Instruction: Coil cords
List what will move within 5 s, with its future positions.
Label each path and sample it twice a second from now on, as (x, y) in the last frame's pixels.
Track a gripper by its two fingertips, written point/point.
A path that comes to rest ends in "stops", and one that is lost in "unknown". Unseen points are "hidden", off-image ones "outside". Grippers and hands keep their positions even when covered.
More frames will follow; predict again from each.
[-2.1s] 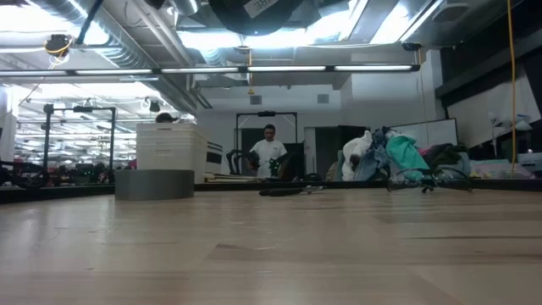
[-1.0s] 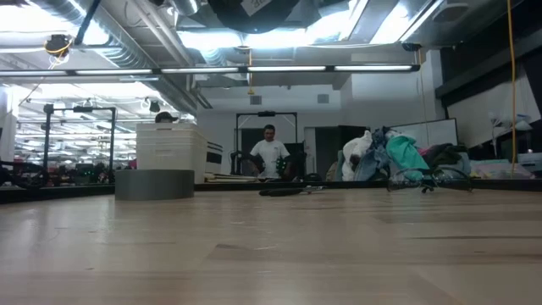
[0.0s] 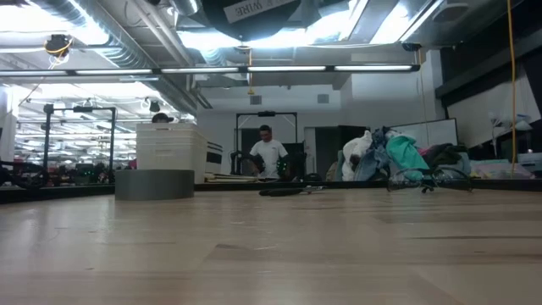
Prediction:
black cable spool with label: (251, 8) (244, 9) (237, 10) (227, 5) (225, 3) (229, 1) hidden hidden (232, 1) stops
robot's right gripper: outside outside outside outside outside outside outside/(303, 15) (302, 9)/(295, 23) outside outside outside

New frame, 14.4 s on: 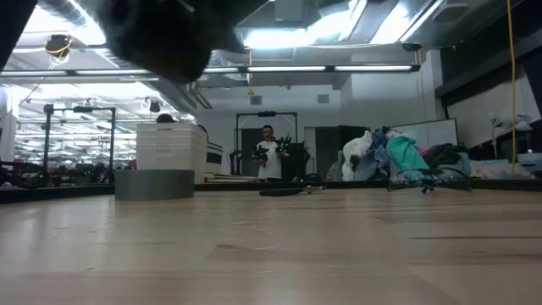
black cord: hidden hidden hidden hidden hidden hidden hidden hidden (364, 14) (333, 13) (305, 12)

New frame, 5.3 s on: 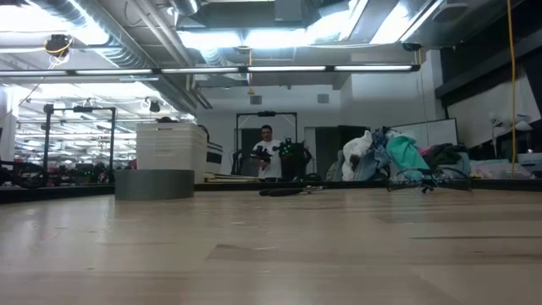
robot's left gripper: outside outside outside outside outside (289, 41)/(298, 40) (328, 25)/(365, 9) (380, 28)/(426, 16) outside outside outside

